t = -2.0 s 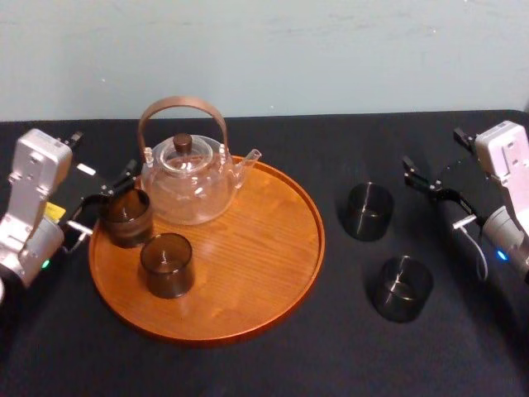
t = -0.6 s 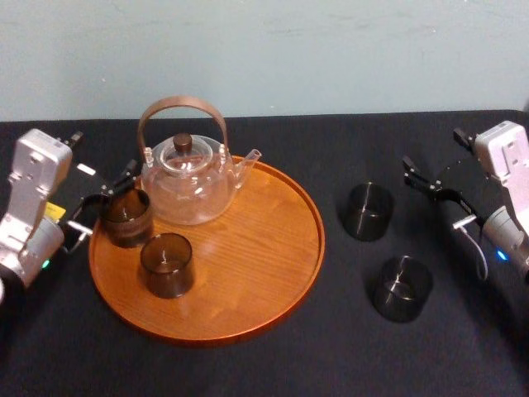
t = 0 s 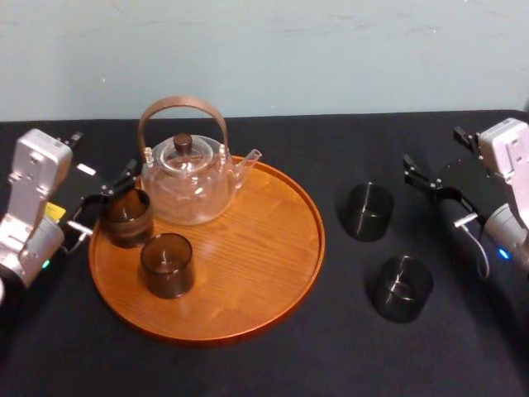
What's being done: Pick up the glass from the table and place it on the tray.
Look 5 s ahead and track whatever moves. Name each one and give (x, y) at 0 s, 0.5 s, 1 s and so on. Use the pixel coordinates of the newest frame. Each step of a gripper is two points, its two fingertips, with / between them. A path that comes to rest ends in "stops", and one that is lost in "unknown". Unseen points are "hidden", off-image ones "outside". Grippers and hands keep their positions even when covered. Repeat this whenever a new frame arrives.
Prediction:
robot's right gripper: (409, 155)/(455, 131) (410, 156)/(457, 133) (417, 179)/(461, 154) (417, 217)/(457, 185) (409, 246)/(443, 208) (395, 263)/(426, 222) (395, 273)/(426, 231) (402, 280)/(433, 238) (411, 288)/(442, 247) (413, 298)/(444, 259) (410, 299)/(441, 262)

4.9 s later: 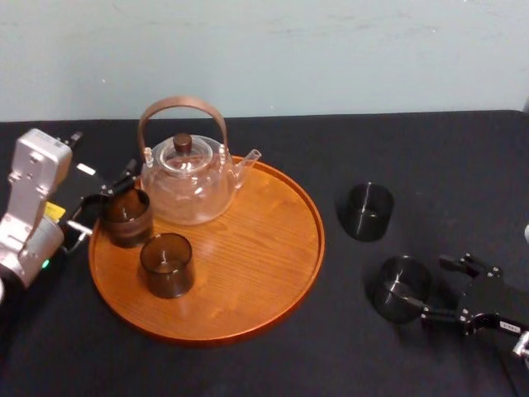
dark tinted glass: (403, 289) (403, 289) (403, 289) (403, 289) (403, 289) (403, 289) (400, 267) (373, 248) (331, 235) (289, 222) (267, 246)
robot's right gripper: (411, 298)/(442, 261) (402, 299)/(432, 262) (392, 297)/(421, 260) (385, 299)/(413, 261) (386, 295)/(412, 262) (387, 295)/(413, 261) (385, 278)/(411, 245) (366, 247)/(392, 211) (321, 234)/(343, 195) (271, 237)/(292, 196) (243, 260)/(262, 219)

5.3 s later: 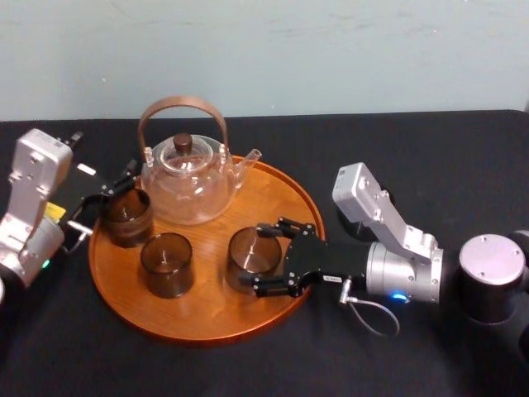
dark tinted glass: (254, 260) (251, 268) (250, 270) stops
robot's right gripper: (240, 271)/(258, 230) (238, 279)/(256, 238) (238, 279)/(257, 239) (238, 281)/(258, 237) (240, 281)/(261, 236) (269, 284)/(288, 237) (314, 279)/(337, 234) (363, 232)/(395, 198) (385, 220)/(422, 194) (379, 226)/(415, 202) (360, 220)/(395, 197)

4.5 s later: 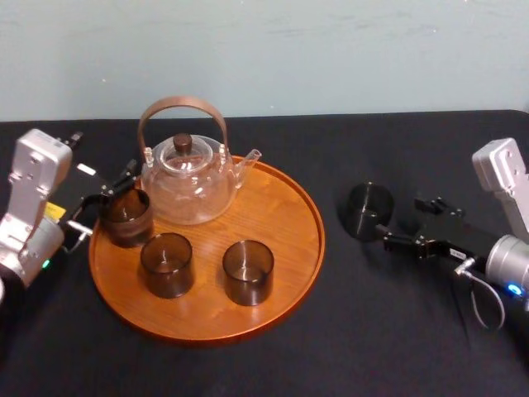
dark tinted glass: (368, 212) (367, 212) (366, 212) (365, 212) (365, 212) (365, 211) (359, 202) (343, 181) (307, 180) (282, 188) (276, 201)
robot's right gripper: (379, 226)/(415, 202) (360, 220)/(395, 197) (354, 217)/(389, 194) (349, 216)/(384, 193) (351, 214)/(383, 193) (352, 214)/(383, 194) (352, 205)/(383, 184) (332, 187)/(359, 161) (291, 186)/(315, 157) (268, 196)/(292, 166) (265, 208)/(289, 179)

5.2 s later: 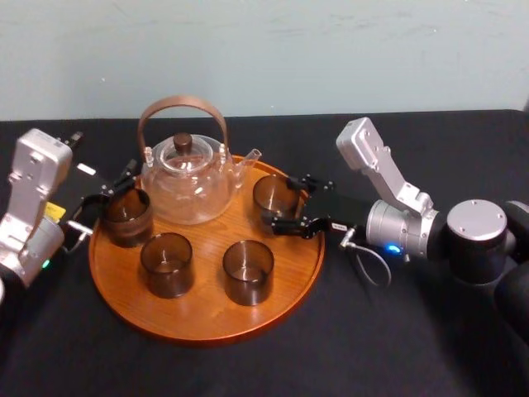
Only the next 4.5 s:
robot's right gripper: (264, 212)/(287, 183) (264, 217)/(288, 189) (263, 221)/(290, 188) (263, 221)/(289, 188) (279, 221)/(305, 188) (317, 227)/(343, 190) (365, 194)/(403, 164) (383, 187)/(427, 166) stops

